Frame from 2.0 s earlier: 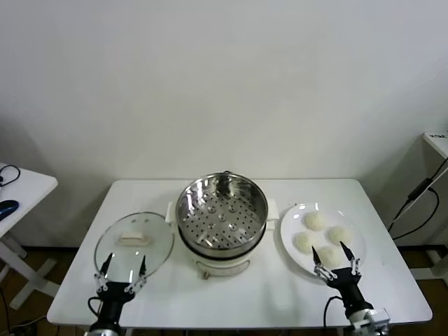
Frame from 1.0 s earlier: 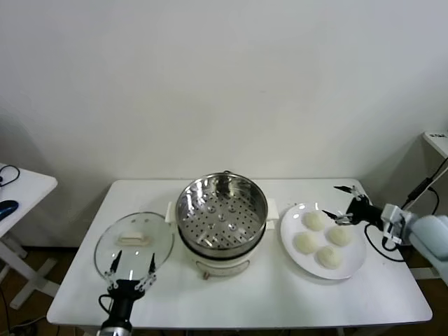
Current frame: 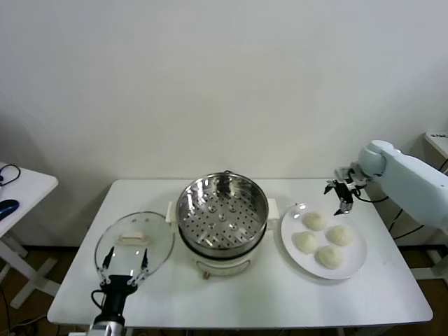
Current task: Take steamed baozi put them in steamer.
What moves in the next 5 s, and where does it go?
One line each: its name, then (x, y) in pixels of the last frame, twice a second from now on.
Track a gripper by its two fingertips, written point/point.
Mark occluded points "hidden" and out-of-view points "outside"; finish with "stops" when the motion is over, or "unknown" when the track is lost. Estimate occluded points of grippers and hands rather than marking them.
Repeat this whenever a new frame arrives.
white baozi: (314, 221) (314, 221) (314, 221) (314, 220) (311, 213) (292, 178) (265, 186) (238, 194) (221, 198) stops
robot's left gripper: (114, 246)/(146, 248) (113, 247)/(144, 249) (112, 248)/(144, 249) (112, 248)/(144, 250) (111, 248)/(143, 250) (112, 249)/(144, 251) (116, 250)/(148, 253) stops
robot's right gripper: (324, 197)/(334, 219) (317, 208)/(326, 229) (314, 213)/(323, 233) (312, 214)/(320, 230) (306, 200)/(314, 216) (276, 163)/(291, 178) (235, 164)/(255, 173) (212, 191)/(232, 195) (213, 197)/(232, 199) (210, 197)/(235, 199) (222, 183)/(249, 187)

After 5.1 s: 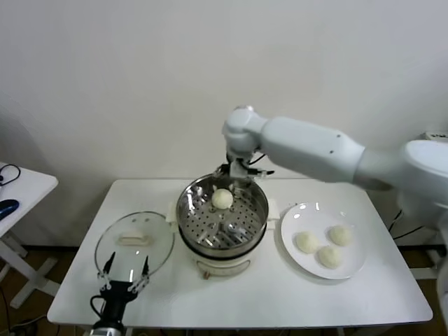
white baozi: (305, 242) (305, 242) (305, 242) (305, 242) (305, 242) (305, 242) (303, 234) (300, 204) (272, 169) (222, 181) (202, 211)
robot's left gripper: (115, 252)/(147, 255) (116, 246)/(149, 248) (113, 245)/(146, 247) (111, 246)/(144, 248) (112, 247)/(144, 249) (111, 248)/(144, 249) (111, 247)/(143, 249) (114, 245)/(146, 247) (116, 242)/(149, 245) (115, 241)/(148, 244) (113, 244)/(146, 247)
robot's right gripper: (231, 178)/(258, 185) (292, 179)/(310, 202) (315, 208)/(326, 233) (310, 226)/(319, 250) (304, 231)/(311, 254) (302, 235)/(309, 254) (301, 230)/(307, 247) (294, 189)/(299, 207) (259, 163)/(262, 181) (212, 184)/(216, 202) (199, 209)/(203, 226)

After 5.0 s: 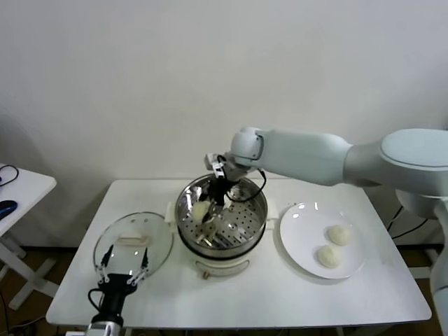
white baozi: (202, 211) (201, 218) stops
white baozi: (329, 256) (329, 256) (329, 256) (329, 256) (329, 256) (329, 256) (329, 256) (329, 256) (329, 256) (329, 254) (323, 232)
robot's left gripper: (113, 244)/(146, 247) (112, 245)/(145, 247) (113, 245)/(146, 247) (113, 245)/(146, 247) (116, 241)/(148, 244) (120, 238)/(153, 241) (126, 240)/(159, 243) stops
robot's right gripper: (199, 209)/(203, 226) (198, 215)/(202, 232) (199, 214)/(205, 234) (201, 207)/(208, 230) (240, 192)/(251, 218) (312, 203)/(324, 231) (335, 231)/(347, 258) (331, 243)/(342, 269) (324, 245)/(334, 270) (324, 248)/(333, 268) (317, 227)/(327, 246)

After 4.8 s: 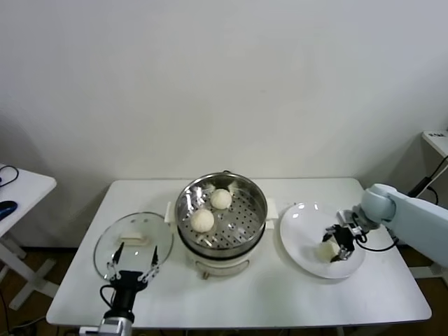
white baozi: (328, 251) (314, 205) (280, 195) (240, 210) (223, 228) (225, 235) (228, 237) stops
robot's left gripper: (124, 242)/(156, 245) (126, 242)/(158, 245) (125, 243)/(158, 247) (123, 245)/(155, 248) (122, 245)/(154, 249) (124, 244)/(156, 248) (126, 243)/(157, 247) (126, 244)/(158, 248) (125, 243)/(156, 246) (128, 238)/(159, 242) (130, 233)/(162, 238)
robot's right gripper: (322, 242)/(331, 261) (303, 197)/(318, 213) (264, 193)/(287, 199) (223, 214)/(245, 212) (211, 231)/(232, 228) (215, 238)/(236, 234) (217, 241)/(238, 236) (213, 240)/(241, 234) (218, 228)/(247, 222) (256, 196)/(284, 209) (314, 187)/(329, 212)

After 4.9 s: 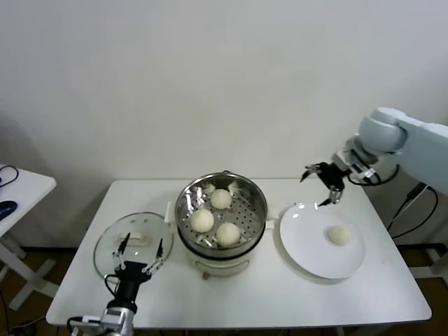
white baozi: (339, 235) (339, 235) (339, 235) (339, 235) (339, 235) (339, 234) (337, 225) (316, 197) (287, 188) (259, 199) (244, 207)
robot's right gripper: (305, 184)/(322, 209) (331, 204)/(340, 230) (337, 219)/(345, 244) (341, 223)/(348, 247) (338, 224)/(344, 246) (338, 228)/(343, 247) (338, 224)/(342, 241) (315, 188)/(318, 206) (278, 177)/(281, 195) (247, 190)/(250, 208) (243, 202)/(248, 220)

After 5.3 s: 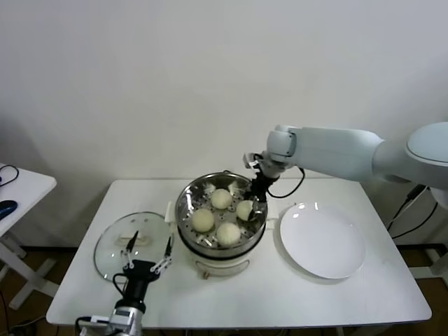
robot's left gripper: (138, 231)/(169, 236) (137, 230)/(169, 236) (137, 231)/(169, 237) (135, 232)/(167, 238) (135, 232)/(168, 238) (132, 228)/(165, 235) (125, 225)/(152, 238) (124, 225)/(133, 243) (125, 224)/(129, 242) (128, 220)/(132, 237) (129, 214)/(133, 232)
robot's right gripper: (245, 204)/(250, 221) (245, 203)/(251, 223) (243, 198)/(250, 220) (251, 180)/(256, 204) (260, 160)/(254, 186) (292, 160)/(271, 179) (335, 207)/(309, 216) (347, 214)/(320, 221) (352, 207)/(325, 213) (352, 208)/(326, 214) (352, 212)/(326, 218)

